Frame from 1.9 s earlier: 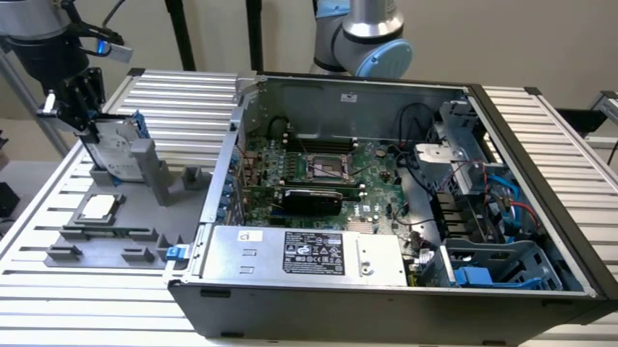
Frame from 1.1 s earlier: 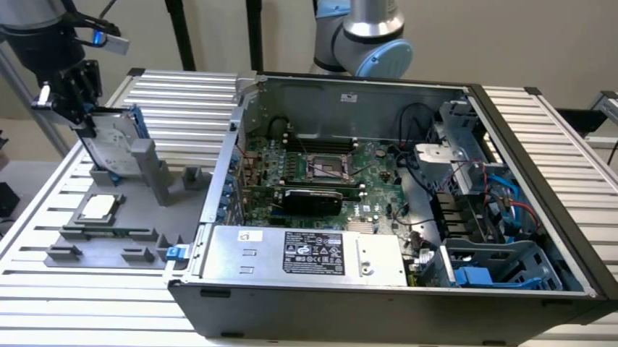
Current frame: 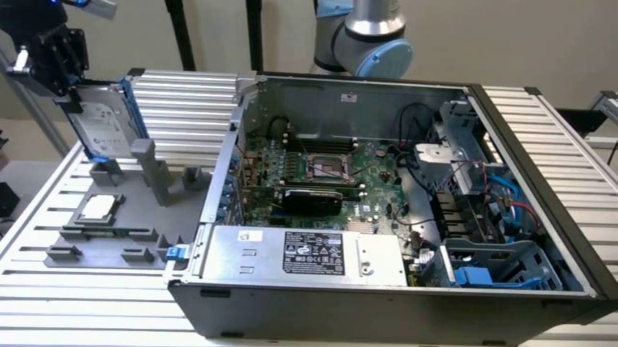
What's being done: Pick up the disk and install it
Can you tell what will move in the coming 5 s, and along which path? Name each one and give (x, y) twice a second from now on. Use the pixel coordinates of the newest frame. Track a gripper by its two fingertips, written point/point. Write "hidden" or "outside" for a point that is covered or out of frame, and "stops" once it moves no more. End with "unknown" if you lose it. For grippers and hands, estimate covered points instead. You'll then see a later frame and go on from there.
hard disk in blue caddy: (108, 120) (103, 108) (98, 96) (96, 83) (101, 70) (113, 60) (125, 52) (138, 45) (153, 41) (169, 37) (185, 35)
gripper: (85, 106)/(79, 115) (79, 94)/(72, 102) (72, 80)/(64, 89) (68, 66)/(60, 75) (73, 52)/(65, 60) (84, 39)/(77, 47) (96, 29)/(89, 36) (110, 21)/(103, 29) (124, 14)/(118, 21) (140, 8)/(134, 15) (157, 5)/(151, 12)

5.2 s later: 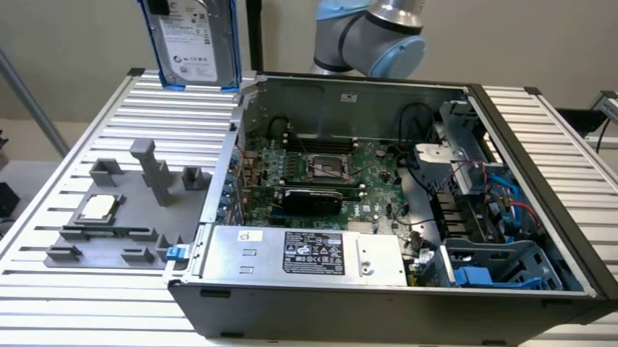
hard disk in blue caddy: (192, 35) (211, 35) (228, 35) (246, 36) (264, 37) (281, 38) (299, 39) (316, 42) (334, 44) (352, 47) (371, 51)
gripper: (163, 5)/(158, 12) (181, 6)/(177, 13) (199, 7)/(195, 14) (217, 8)/(214, 15) (235, 9)/(232, 16) (253, 10)/(251, 17) (270, 11)/(270, 19) (288, 13)/(288, 21) (306, 15)/(307, 23) (325, 18)/(326, 26) (343, 21)/(345, 29)

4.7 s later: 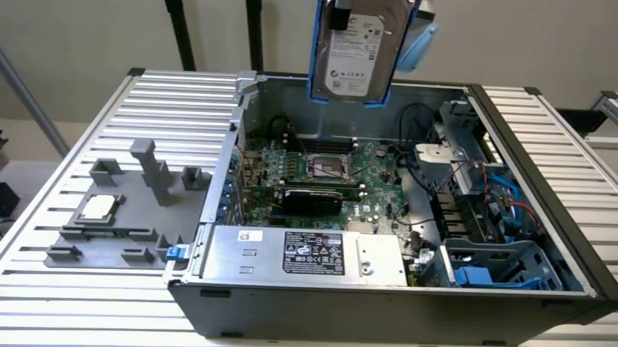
hard disk in blue caddy: (360, 49) (378, 53) (394, 57) (408, 62) (420, 67) (430, 73) (439, 79) (448, 86) (457, 94) (466, 102) (478, 109)
gripper: (332, 19)/(334, 27) (350, 22)/(353, 31) (366, 27)/(369, 35) (380, 31)/(383, 40) (391, 36)/(395, 46) (400, 42)/(405, 52) (409, 48)/(414, 58) (418, 54)/(424, 65) (426, 61)/(432, 73) (432, 69)/(439, 81) (441, 76)/(449, 89)

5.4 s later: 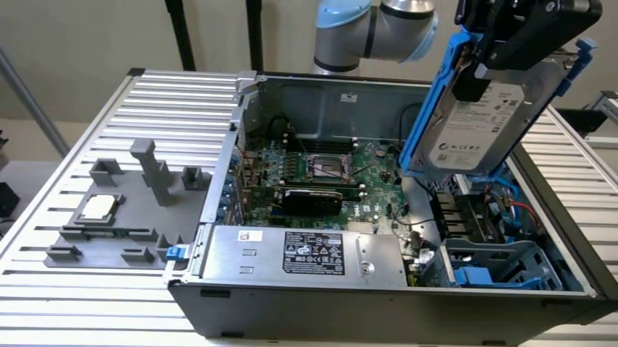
hard disk in blue caddy: (490, 115) (505, 122) (521, 129) (535, 138) (547, 148) (555, 160) (561, 169) (567, 174) (573, 177) (578, 179) (582, 180)
gripper: (453, 81)/(462, 95) (469, 88)/(479, 102) (482, 94)/(492, 109) (497, 102)/(508, 117) (511, 111)/(523, 127) (519, 122)/(532, 139) (525, 134)/(538, 151) (528, 139)/(541, 158) (532, 141)/(546, 159) (541, 144)/(555, 162) (543, 145)/(557, 163)

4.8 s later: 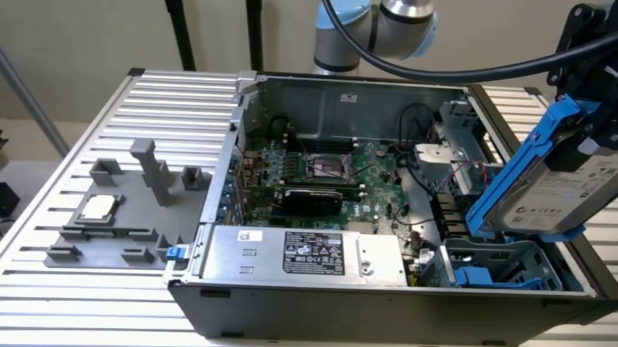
hard disk in blue caddy: (581, 180) (582, 181) (582, 181) (581, 182) (581, 182) (577, 185) (569, 191) (563, 196) (559, 200) (554, 205) (549, 209)
gripper: (543, 145)/(557, 163) (544, 145)/(557, 163) (544, 145)/(557, 163) (544, 145)/(557, 163) (544, 145)/(557, 163) (540, 147)/(554, 166) (531, 155)/(544, 174) (527, 162)/(540, 181) (523, 168)/(535, 187) (521, 173)/(533, 191) (515, 179)/(527, 197)

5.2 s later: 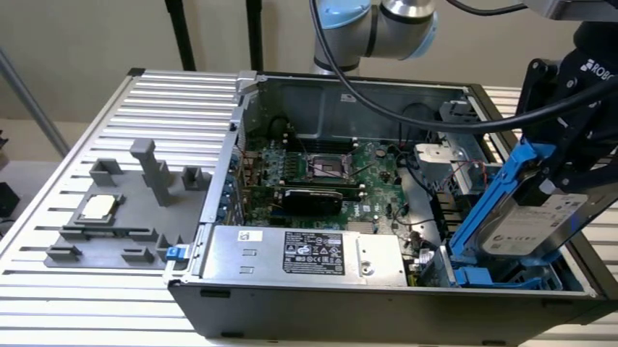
hard disk in blue caddy: (547, 210) (545, 212) (543, 213) (540, 215) (538, 217) (535, 219) (533, 221) (530, 223) (509, 245) (474, 280) (474, 280)
gripper: (514, 180)/(526, 198) (512, 182)/(523, 201) (509, 185)/(520, 203) (507, 186)/(517, 204) (504, 187)/(515, 204) (502, 189)/(512, 206) (499, 191)/(509, 209) (497, 194)/(507, 212) (495, 196)/(505, 215) (492, 195)/(505, 219) (496, 194)/(509, 218)

